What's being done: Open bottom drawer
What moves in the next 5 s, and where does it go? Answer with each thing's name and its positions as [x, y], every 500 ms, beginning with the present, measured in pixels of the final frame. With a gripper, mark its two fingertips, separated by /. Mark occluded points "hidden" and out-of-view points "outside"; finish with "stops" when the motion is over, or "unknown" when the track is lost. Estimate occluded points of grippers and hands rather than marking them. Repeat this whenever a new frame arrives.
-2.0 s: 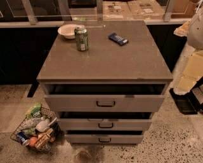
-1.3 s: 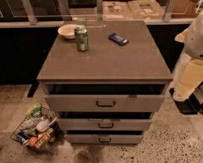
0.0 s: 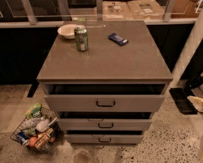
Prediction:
robot gripper with yellow fingers: [188, 97]/[198, 162] [185, 100]/[195, 162] [174, 109]/[179, 162] [159, 121]/[166, 162] [145, 129]/[153, 162] [137, 134]/[145, 162] [137, 133]/[145, 162] [132, 134]/[138, 162] [128, 138]/[133, 162] [123, 141]/[128, 162] [119, 142]/[122, 162]

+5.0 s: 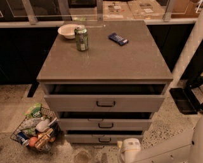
robot gripper with yellow fingers: [119, 142]/[122, 162] [117, 141]/[120, 162] [112, 140]/[115, 162] [108, 140]/[111, 162] [105, 139]/[109, 162] [104, 139]/[107, 162] [104, 138]/[108, 162] [105, 137]/[109, 162] [105, 137]/[109, 162] [106, 137]/[110, 162] [107, 137]/[111, 162]

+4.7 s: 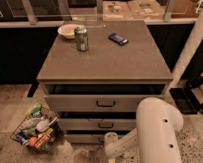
robot gripper with yellow fingers: [108, 138]/[111, 162] [107, 137]/[110, 162] [106, 136]/[110, 162] [106, 136]/[109, 162] [105, 136]/[108, 162] [105, 137]/[108, 162] [105, 137]/[107, 162] [104, 138]/[107, 162] [104, 140]/[106, 160] [104, 143]/[105, 153] [104, 145]/[105, 148]

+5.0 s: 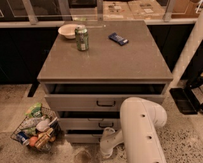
robot gripper with yellow fingers: [104, 145]/[105, 148] [104, 145]/[105, 148] [104, 145]/[105, 148] [104, 145]/[105, 148] [104, 145]/[105, 148] [104, 145]/[105, 148] [104, 142]/[105, 154] [104, 139]/[107, 162] stops

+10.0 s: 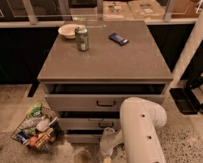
robot gripper with yellow fingers: [104, 138]/[107, 162] [104, 139]/[106, 162] [104, 141]/[106, 159] [104, 143]/[105, 153] [104, 145]/[105, 148] stops

